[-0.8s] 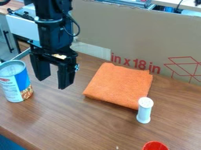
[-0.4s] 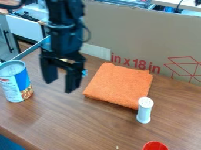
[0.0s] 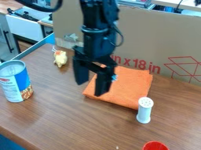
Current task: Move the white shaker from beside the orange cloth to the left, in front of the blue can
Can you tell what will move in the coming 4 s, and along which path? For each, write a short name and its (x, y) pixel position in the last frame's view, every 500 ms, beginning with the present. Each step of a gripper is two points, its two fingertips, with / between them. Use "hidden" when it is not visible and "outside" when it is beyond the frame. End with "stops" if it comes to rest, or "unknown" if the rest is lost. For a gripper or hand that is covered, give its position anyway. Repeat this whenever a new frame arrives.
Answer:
white shaker: (144, 110) (144, 110) (144, 110) (145, 110) (145, 110) (139, 109) (112, 103) (62, 105) (44, 115)
black robot gripper: (83, 83)/(101, 94) (108, 91)/(125, 105) (126, 97)/(143, 112) (131, 100)/(147, 114) (134, 103)/(148, 114) (131, 104)/(143, 114) (101, 100)/(115, 111) (52, 103)/(65, 112) (34, 113)/(46, 120)

